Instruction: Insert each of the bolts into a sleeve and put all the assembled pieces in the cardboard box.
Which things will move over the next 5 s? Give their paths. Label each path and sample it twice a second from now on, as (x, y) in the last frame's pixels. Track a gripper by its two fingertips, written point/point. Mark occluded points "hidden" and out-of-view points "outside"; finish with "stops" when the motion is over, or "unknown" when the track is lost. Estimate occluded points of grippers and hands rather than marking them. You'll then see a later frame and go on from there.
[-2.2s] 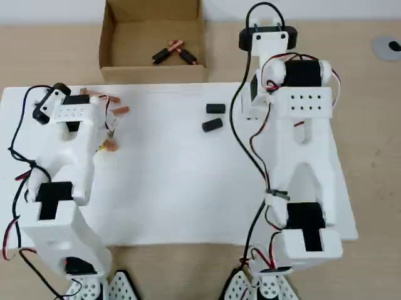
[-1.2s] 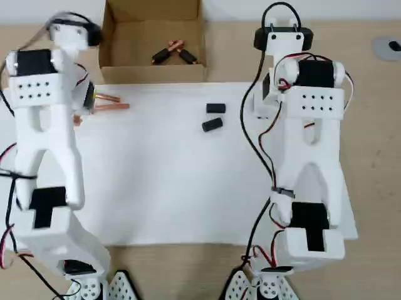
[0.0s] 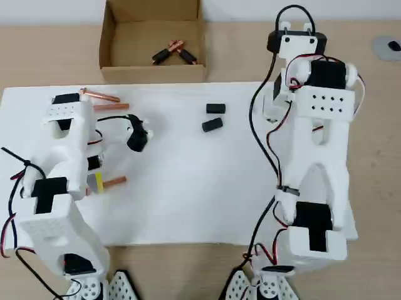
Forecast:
copper bolt: (103, 186) (103, 186) (99, 184) (96, 183) (95, 181) (94, 181) (94, 181) (94, 181) (94, 181) (94, 181) (93, 176)
left gripper: (98, 179)/(101, 191) (90, 155)/(70, 154) (97, 184)/(85, 187) (96, 192)/(90, 197) (84, 170)/(78, 172) (72, 161)/(70, 162) (68, 174)/(74, 181) (71, 181)/(78, 192) (75, 179)/(84, 193) (80, 177)/(89, 193) (82, 173)/(89, 187)
right gripper: (281, 112)/(289, 112) (278, 118)/(287, 118) (272, 117)/(280, 117) (268, 116)/(276, 116) stops

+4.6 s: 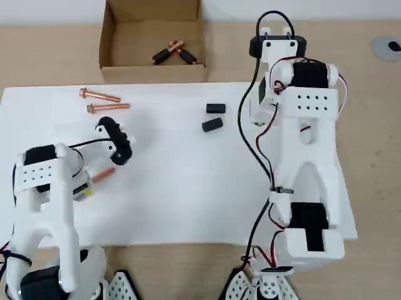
copper bolt: (94, 181) (93, 175) (93, 169) (94, 165) (101, 166) (105, 167) (105, 167) (105, 167) (105, 167) (106, 170) (111, 183)
left gripper: (81, 177)/(90, 193) (82, 172)/(89, 185) (83, 167)/(88, 177) (85, 164)/(88, 171) (91, 162)/(94, 169) (94, 149)/(99, 161) (100, 147)/(91, 161) (99, 154)/(85, 170) (92, 159)/(86, 177) (88, 163)/(84, 177) (89, 166)/(85, 176)

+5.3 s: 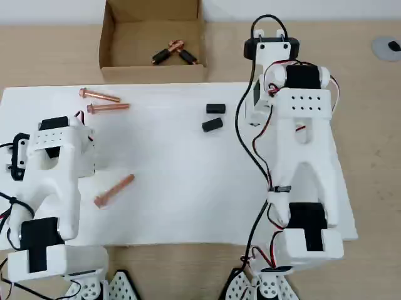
copper bolt: (114, 191) (138, 206) (150, 208) (150, 208) (152, 208) (155, 208) (159, 209) (155, 200) (140, 176) (125, 152) (119, 157)
left gripper: (90, 167)/(85, 175) (86, 141)/(83, 162) (119, 185)/(96, 176) (138, 199)/(117, 190) (151, 209)/(132, 200) (157, 214)/(139, 204) (163, 219)/(146, 208) (159, 210)/(145, 202) (140, 181)/(135, 181) (120, 153)/(124, 160) (114, 155)/(118, 164)
right gripper: (263, 116)/(271, 116) (261, 117)/(270, 117) (261, 115)/(270, 115) (261, 115)/(270, 115) (263, 114)/(272, 114) (267, 113)/(276, 114) (271, 113)/(280, 113) stops

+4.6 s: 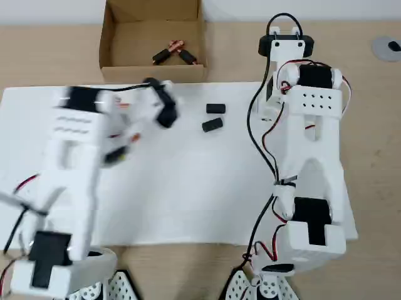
copper bolt: (122, 148) (118, 159) (115, 171) (116, 165) (117, 153) (118, 148) stops
left gripper: (117, 147)/(122, 156) (113, 157)/(117, 166) (110, 167)/(112, 176) (121, 155)/(126, 167) (124, 154)/(115, 163) (122, 156)/(110, 166) (120, 147)/(113, 161) (116, 134)/(110, 149) (113, 138)/(106, 152) (110, 142)/(103, 154) (108, 143)/(102, 154)
right gripper: (274, 112)/(283, 113) (273, 114)/(282, 115) (273, 116)/(281, 117) (273, 117)/(281, 117) (272, 117)/(281, 118) (266, 116)/(275, 116) (263, 113)/(272, 113) (263, 111)/(272, 111) stops

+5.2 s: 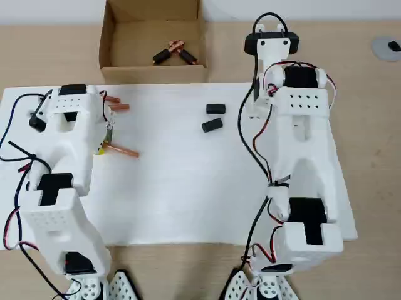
copper bolt: (119, 149) (98, 139) (98, 140) (98, 140) (98, 140) (98, 140) (98, 140) (98, 140) (92, 142) (102, 133) (102, 140)
left gripper: (107, 143)/(102, 152) (96, 124)/(90, 128) (96, 125)/(90, 129) (96, 125)/(90, 130) (104, 123)/(91, 133) (111, 126)/(90, 135) (111, 130)/(89, 136) (107, 133)/(88, 139) (93, 133)/(85, 136) (105, 122)/(97, 124) (106, 127)/(98, 127)
right gripper: (263, 109)/(272, 109) (263, 109)/(272, 109) (264, 110)/(273, 110) (264, 111)/(273, 111) (264, 111)/(273, 111) (264, 111)/(273, 111) (264, 111)/(273, 111) (264, 111)/(273, 111) (264, 111)/(273, 111) (264, 112)/(272, 112) (238, 118)/(247, 117)

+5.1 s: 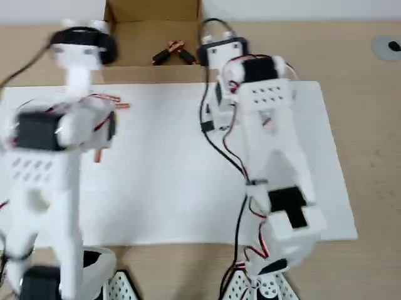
copper bolt: (100, 143) (49, 149) (60, 174) (69, 172) (75, 171) (75, 171) (75, 171) (74, 171) (70, 166) (51, 135) (37, 104)
black sleeve: (212, 125) (212, 125) (212, 125) hidden hidden hidden hidden (215, 125) (215, 113) (214, 73) hidden
left gripper: (105, 130)/(96, 130) (53, 146)/(45, 148) (65, 166)/(56, 167) (74, 164)/(66, 164) (80, 163)/(71, 163) (80, 163)/(71, 163) (80, 163)/(71, 163) (80, 162)/(71, 162) (76, 157)/(67, 157) (56, 129)/(48, 131) (43, 97)/(34, 102)
right gripper: (230, 120)/(239, 118) (222, 121)/(231, 111) (226, 126)/(226, 109) (220, 132)/(220, 115) (217, 134)/(217, 119) (217, 133)/(217, 120) (217, 132)/(217, 120) (217, 130)/(217, 120) (217, 119)/(218, 108) (221, 74)/(229, 65) (247, 47)/(262, 43)

